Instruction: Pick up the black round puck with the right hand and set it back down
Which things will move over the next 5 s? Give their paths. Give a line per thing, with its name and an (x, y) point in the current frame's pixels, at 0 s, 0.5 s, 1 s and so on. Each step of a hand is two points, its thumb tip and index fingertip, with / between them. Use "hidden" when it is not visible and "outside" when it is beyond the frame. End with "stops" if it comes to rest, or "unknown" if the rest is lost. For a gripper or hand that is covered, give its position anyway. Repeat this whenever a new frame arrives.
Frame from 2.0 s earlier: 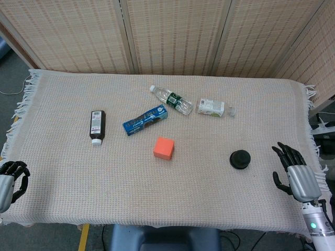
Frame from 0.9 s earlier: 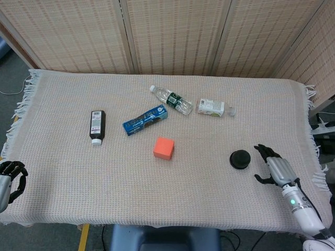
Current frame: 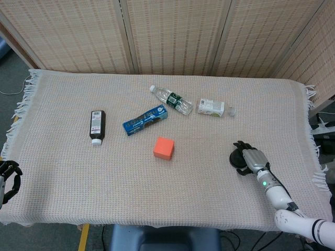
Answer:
black round puck lid: (241, 159) (241, 159) (241, 159) (240, 159) (239, 159) (230, 149) (236, 141) (239, 149) (237, 153) (246, 148) (242, 151)
black round puck base: (240, 159) (240, 159) (240, 159) (239, 159) (239, 159) (230, 149) (235, 141) (239, 149) (236, 154) (245, 149) (241, 152)
right robot hand: (237, 169)/(233, 144) (236, 168)/(233, 143) (237, 169)/(233, 143) (237, 168)/(232, 143) (234, 167)/(231, 151) (227, 158)/(224, 139) (232, 151)/(229, 131) (236, 159)/(233, 138) (235, 164)/(230, 143) (243, 159)/(238, 139) (240, 162)/(235, 142)

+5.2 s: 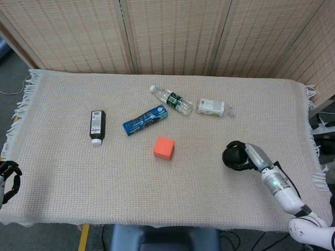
black round puck lid: (233, 156) (243, 153) (248, 158) (246, 162) stops
black round puck base: (233, 157) (244, 154) (247, 159) (245, 163) stops
right robot hand: (234, 167)/(227, 146) (242, 164)/(237, 143) (245, 167)/(241, 149) (243, 171)/(239, 153) (244, 173)/(238, 153) (244, 175)/(238, 149) (244, 175)/(237, 147) (246, 176)/(239, 149) (248, 176)/(242, 152) (248, 175)/(244, 155) (248, 173)/(244, 153)

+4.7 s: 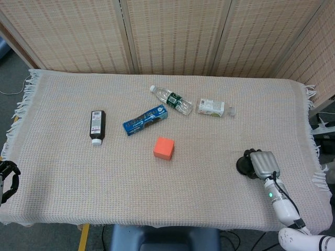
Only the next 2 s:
black round puck lid: (247, 165) (247, 162) (264, 169) (267, 172) (269, 174)
right robot hand: (248, 174)/(244, 155) (248, 173)/(244, 152) (265, 178)/(263, 158) (270, 183)/(266, 156) (273, 186)/(267, 155)

